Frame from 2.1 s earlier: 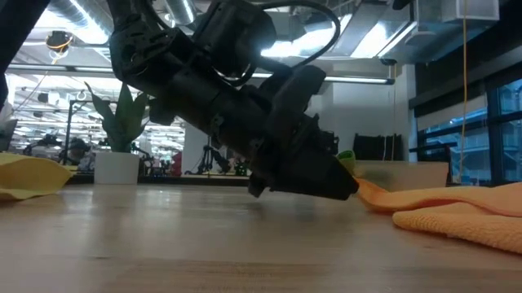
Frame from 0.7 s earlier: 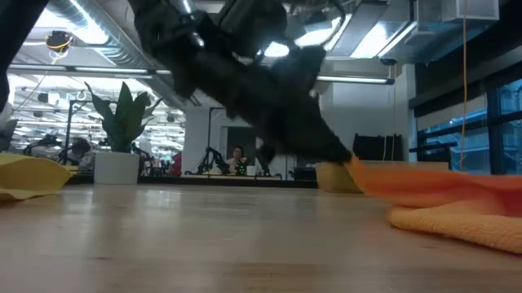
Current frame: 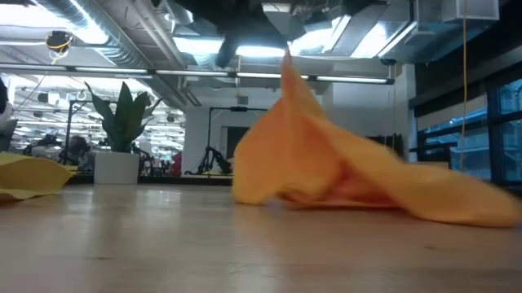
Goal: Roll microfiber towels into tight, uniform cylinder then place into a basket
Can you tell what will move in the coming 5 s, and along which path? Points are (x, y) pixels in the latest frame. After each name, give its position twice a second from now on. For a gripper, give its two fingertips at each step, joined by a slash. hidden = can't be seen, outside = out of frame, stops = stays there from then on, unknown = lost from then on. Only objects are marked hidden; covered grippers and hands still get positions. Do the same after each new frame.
orange microfiber towel: (347, 167) (308, 155) (301, 151) (294, 142) (270, 131) (242, 120) (230, 113) (234, 110) (231, 106) (227, 104) (226, 103)
robot's left gripper: (287, 45)/(287, 45) (283, 27)/(283, 27) (284, 18)/(284, 18) (281, 4)/(281, 4) outside outside outside outside outside outside outside
robot's right gripper: (347, 8)/(350, 15) (285, 41)/(298, 40) (271, 36)/(285, 36) (272, 38)/(287, 39) (273, 39)/(288, 40) (272, 55)/(285, 56) (235, 38)/(250, 45) (209, 65)/(227, 70) (207, 115)/(225, 115) (197, 136)/(216, 136) (181, 126)/(198, 127)

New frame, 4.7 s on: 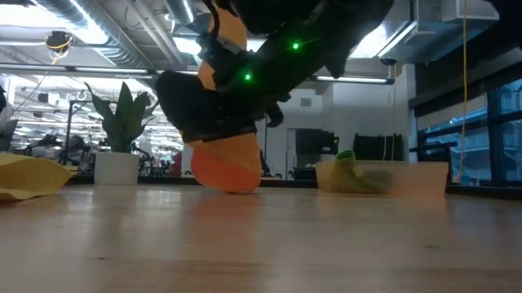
orange microfiber towel: (226, 104) (226, 103) (224, 100) (223, 97) (225, 103) (226, 112) (220, 112) (215, 110) (214, 111) (210, 106) (213, 99)
robot's right gripper: (185, 137)/(203, 136) (183, 127)/(200, 127) (178, 124)/(195, 126) (175, 110)/(193, 112) (191, 57)/(209, 56) outside outside outside outside outside outside

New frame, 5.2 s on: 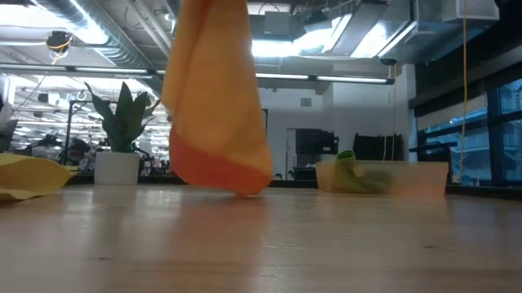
orange microfiber towel: (216, 96) (195, 80) (180, 68) (180, 53) (161, 36) (161, 32) (186, 36) (194, 37) (197, 38) (197, 41) (191, 45)
robot's right gripper: outside outside outside (196, 9)/(212, 4) (154, 15)/(169, 9) (153, 34)/(169, 25) (154, 38)/(170, 30) (152, 36)/(168, 28) (168, 43)/(184, 35) (185, 45)/(199, 35) (179, 29)/(196, 21)

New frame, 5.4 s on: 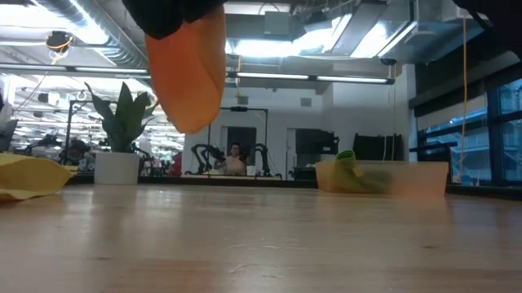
orange microfiber towel: (186, 49) (184, 45) (204, 47) (175, 85) (156, 116) (175, 118) (174, 117) (169, 118) (201, 115) (188, 118) (183, 118)
robot's right gripper: (190, 19)/(198, 14) outside outside outside outside (242, 10)/(242, 10) (225, 2)/(226, 5) outside/(208, 5) (209, 16)/(219, 23) (210, 20)/(216, 27) (212, 9)/(217, 17)

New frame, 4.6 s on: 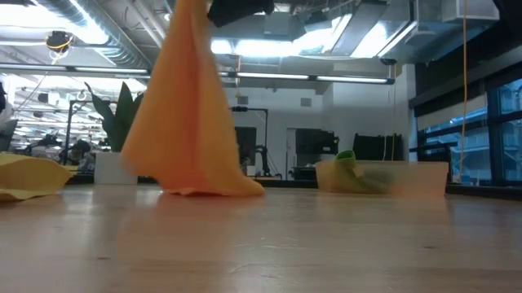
orange microfiber towel: (186, 119) (183, 117) (186, 116) (201, 106) (216, 96) (223, 80) (217, 57) (214, 46) (214, 65) (227, 81) (249, 86)
robot's left gripper: outside outside outside outside outside outside outside outside outside outside (155, 13)/(155, 13)
robot's right gripper: (212, 19)/(217, 26) (208, 3)/(214, 12) (200, 10)/(212, 15) (212, 1)/(227, 5) (228, 18)/(242, 21) (232, 29)/(246, 32) (233, 43)/(246, 45) (235, 53)/(243, 55) (257, 65)/(257, 65) (302, 37)/(302, 37) (311, 30)/(311, 30)

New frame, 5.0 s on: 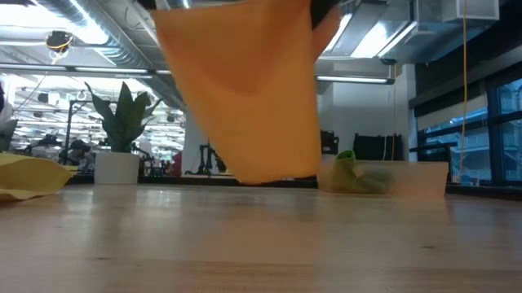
orange microfiber towel: (249, 86) (247, 108) (244, 129) (241, 146) (237, 158) (253, 122) (242, 59) (233, 62) (229, 99) (231, 124) (237, 137)
robot's left gripper: (155, 13)/(155, 13) (163, 35)/(163, 35) (141, 75)/(141, 75) (110, 129)/(110, 129) (61, 148)/(61, 148) (151, 60)/(151, 60) outside outside (151, 29)/(151, 29) (128, 82)/(128, 82) (82, 76)/(82, 76)
robot's right gripper: (311, 30)/(311, 30) (300, 45)/(300, 45) (311, 84)/(311, 84) (337, 126)/(337, 126) (368, 141)/(368, 141) (329, 62)/(329, 62) outside (304, 11)/(304, 11) (299, 64)/(299, 64) (314, 98)/(314, 98) (356, 123)/(356, 123)

